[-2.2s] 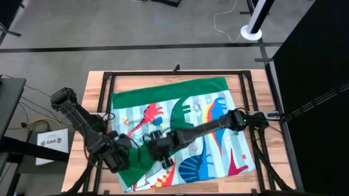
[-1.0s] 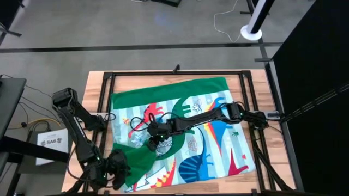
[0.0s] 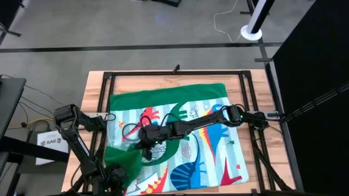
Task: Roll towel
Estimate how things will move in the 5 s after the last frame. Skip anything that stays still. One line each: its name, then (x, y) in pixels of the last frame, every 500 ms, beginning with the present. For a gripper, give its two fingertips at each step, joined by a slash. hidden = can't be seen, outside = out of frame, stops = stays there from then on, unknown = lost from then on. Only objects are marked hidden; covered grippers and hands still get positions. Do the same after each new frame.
left gripper: (124, 178)/(123, 182) (121, 178)/(120, 182) (121, 177)/(120, 181) (126, 176)/(124, 179) (125, 181)/(123, 184) (118, 184)/(115, 187) (115, 177)/(113, 182) (124, 180)/(121, 183) (130, 175)/(128, 178) (127, 180)/(124, 183) (126, 184)/(123, 187)
right gripper: (136, 147)/(137, 149) (143, 151)/(145, 154) (149, 154)/(151, 158) (154, 157)/(157, 163) (157, 156)/(161, 166) (157, 152)/(156, 163) (156, 149)/(154, 162) (154, 151)/(154, 163) (148, 152)/(149, 162) (148, 148)/(150, 154) (151, 143)/(152, 148)

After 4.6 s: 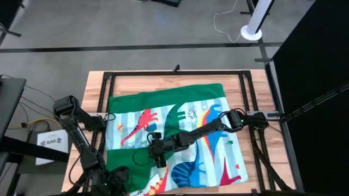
left gripper: (126, 182)/(123, 185) (127, 185)/(123, 188) (120, 185)/(117, 187) (116, 185)/(114, 188) (116, 185)/(114, 188) (116, 179)/(114, 183) (118, 167)/(115, 171) (121, 161)/(118, 164) (121, 161)/(118, 165) (120, 163)/(117, 166) (118, 164)/(116, 167)
right gripper: (149, 148)/(150, 152) (151, 142)/(152, 146) (151, 151)/(152, 157) (147, 155)/(148, 159) (145, 155)/(147, 160) (145, 158)/(148, 164) (146, 169)/(149, 175) (148, 179)/(152, 184) (145, 175)/(149, 181) (145, 175)/(149, 180) (146, 167)/(149, 172)

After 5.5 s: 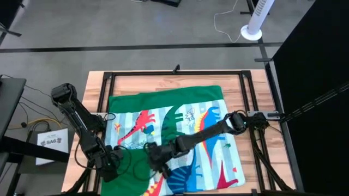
dinosaur print towel: (170, 144) (170, 144) (170, 144) (177, 141) (180, 139) stops
left gripper: (117, 164)/(115, 168) (125, 149)/(123, 153) (143, 130)/(141, 134) (144, 111)/(142, 116) (141, 95)/(139, 101) (148, 99)/(146, 105) (140, 149)/(135, 155) (137, 185)/(129, 189) (137, 190)/(129, 194) (137, 189)/(129, 193) (138, 188)/(130, 193)
right gripper: (147, 157)/(150, 163) (179, 130)/(180, 136) (200, 119)/(200, 125) (206, 105)/(207, 111) (208, 94)/(208, 100) (210, 104)/(210, 111) (215, 136)/(217, 143) (209, 156)/(214, 164) (208, 160)/(215, 168) stops

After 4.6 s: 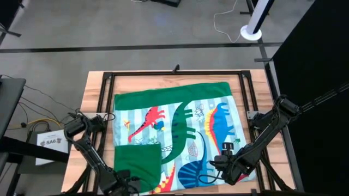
left gripper: (137, 188)/(129, 193) (139, 187)/(130, 193) (140, 188)/(133, 194) (137, 189)/(130, 194) (135, 190)/(127, 195) (132, 194)/(124, 195) (134, 195)/(126, 195) (137, 193)/(130, 195) (136, 192)/(131, 194) (134, 190)/(132, 192) (133, 188)/(131, 189)
right gripper: (210, 162)/(216, 170) (210, 162)/(216, 170) (209, 162)/(216, 170) (208, 160)/(214, 168) (207, 158)/(212, 167) (207, 158)/(212, 167) (207, 160)/(212, 169) (207, 162)/(212, 170) (208, 162)/(214, 170) (210, 166)/(217, 174) (220, 177)/(227, 183)

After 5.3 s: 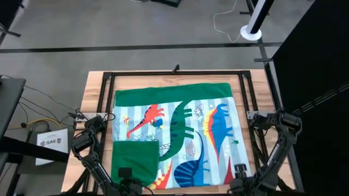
dinosaur print towel: (179, 139) (179, 139) (179, 137) (178, 132) (178, 127) (177, 120) (177, 113) (177, 105) (177, 100) (178, 97) (178, 96)
left gripper: (133, 187)/(130, 189) (133, 187)/(130, 189) (134, 181)/(131, 183) (136, 167)/(134, 168) (139, 149)/(137, 151) (144, 123)/(143, 125) (146, 99)/(145, 102) (142, 81)/(141, 83) (143, 70)/(141, 72) (151, 65)/(143, 72) (152, 63)/(143, 71)
right gripper: (230, 183)/(234, 187) (230, 182)/(233, 185) (228, 175)/(230, 178) (224, 161)/(226, 164) (220, 145)/(222, 147) (214, 122)/(216, 125) (211, 102)/(213, 105) (211, 85)/(214, 90) (211, 79)/(216, 84) (216, 71)/(221, 78) (215, 68)/(220, 76)

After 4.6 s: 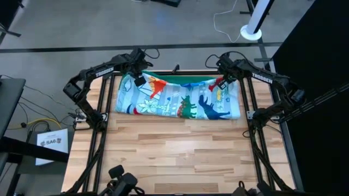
dinosaur print towel: (178, 96) (178, 96) (177, 95) (177, 94) (176, 96) (176, 98) (176, 99) (174, 100) (172, 102) (171, 105) (169, 107)
left gripper: (153, 65)/(143, 72) (152, 62)/(143, 70) (151, 60)/(142, 68) (153, 65)/(144, 72) (156, 80)/(150, 84) (156, 90)/(151, 93) (156, 90)/(151, 93) (155, 92)/(149, 94) (155, 94)/(148, 95) (149, 96)/(143, 97) (141, 97)/(135, 100)
right gripper: (218, 70)/(222, 76) (215, 68)/(220, 77) (216, 66)/(220, 76) (218, 72)/(220, 81) (215, 90)/(216, 99) (218, 102)/(218, 113) (227, 101)/(225, 113) (223, 99)/(221, 111) (218, 97)/(216, 110) (215, 93)/(213, 106) (214, 89)/(211, 102)

